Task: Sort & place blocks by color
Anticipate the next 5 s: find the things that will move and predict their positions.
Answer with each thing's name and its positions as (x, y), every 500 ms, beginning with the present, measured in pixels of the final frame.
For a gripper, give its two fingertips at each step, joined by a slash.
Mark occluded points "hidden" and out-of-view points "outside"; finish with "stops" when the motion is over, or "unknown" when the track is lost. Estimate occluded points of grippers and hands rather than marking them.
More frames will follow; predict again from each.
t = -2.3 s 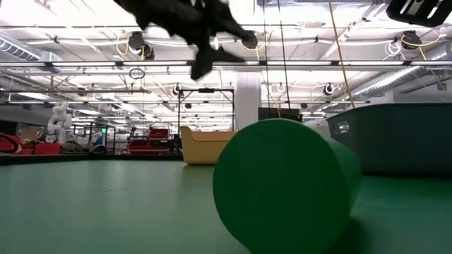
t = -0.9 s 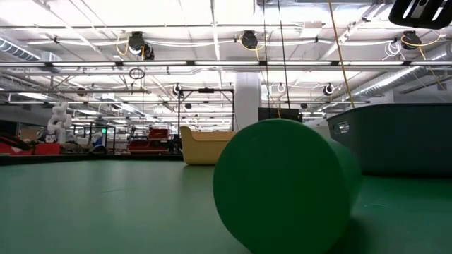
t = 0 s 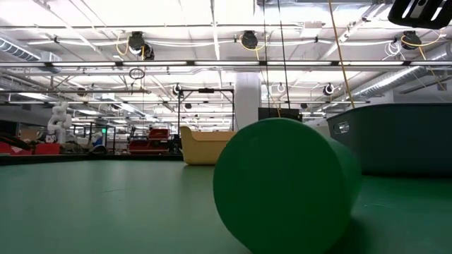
red block: hidden hidden hidden hidden (124, 52) (232, 7) hidden hidden hidden hidden hidden
robot's left gripper: outside outside outside outside (172, 69)/(183, 39) (245, 4)/outside outside outside outside outside outside

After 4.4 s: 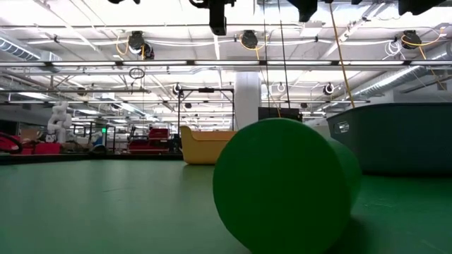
robot's left gripper: outside outside outside (257, 42)/(273, 0) (230, 49)/outside (211, 22)/outside (206, 2)/outside (224, 41)/outside (252, 42)/outside (270, 75)/outside (300, 76)/(342, 8)
robot's right gripper: outside outside outside/(302, 14) outside outside outside outside outside outside outside outside

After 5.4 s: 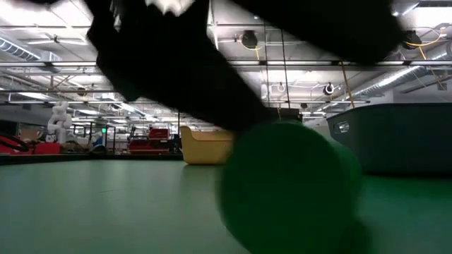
green cylinder block: (290, 189) (273, 179) (267, 171) (304, 170) (308, 170) (311, 169) (296, 168) (273, 166) (288, 123) (304, 35) (290, 10)
robot's left gripper: (296, 121)/(424, 9) (224, 192)/(267, 201) (244, 186)/(289, 186) (261, 185)/(314, 163) (293, 190)/(352, 153) (292, 189)/(341, 155) (261, 195)/(306, 176) (254, 192)/(276, 189) (287, 139)/(308, 127) (315, 56)/(333, 34) (290, 23)/(301, 5)

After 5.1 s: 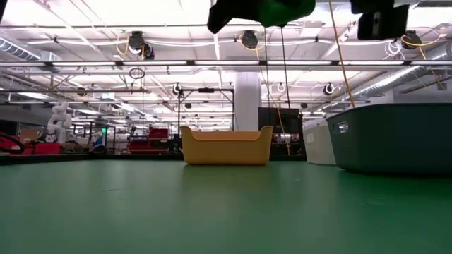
green cylinder block: (286, 9) (278, 30) (279, 21) (291, 10) (290, 11) (305, 37) (338, 60) (386, 77) (403, 87) hidden hidden
robot's left gripper: (287, 23)/(298, 6) (278, 40)/(289, 27) (280, 34)/(291, 19) (291, 21)/(303, 6) (290, 23)/(302, 7) (292, 21)/outside (290, 27)/outside (266, 48)/(285, 30) (223, 10)/outside outside outside
robot's right gripper: outside outside/(309, 7) outside/(298, 31) outside/(296, 32) (289, 2)/(293, 20) (291, 3)/(295, 21) (323, 36)/(328, 52) (393, 65)/(397, 79) (410, 77)/(408, 96) (369, 75)/(374, 97) (308, 4)/(308, 32)

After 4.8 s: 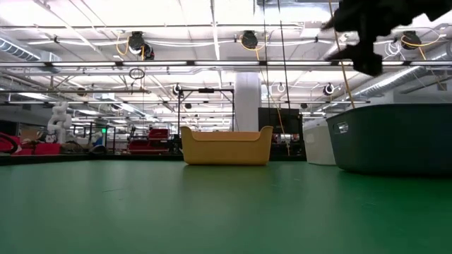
robot's left gripper: outside outside outside (88, 16)/(100, 15) (94, 45)/(108, 42) (106, 69)/(120, 62) (126, 83)/(138, 72) (129, 94)/(138, 82) (129, 103)/(137, 90) (127, 111)/(135, 99) (127, 111)/(135, 100)
robot's right gripper: (327, 37)/(331, 63) outside/(301, 14) (303, 19)/(303, 40) (319, 28)/(314, 48) (323, 34)/(317, 56) (322, 41)/(317, 63) (323, 46)/(318, 68) (324, 50)/(318, 71) (324, 62)/(318, 80) (324, 73)/(319, 90) (324, 73)/(319, 90)

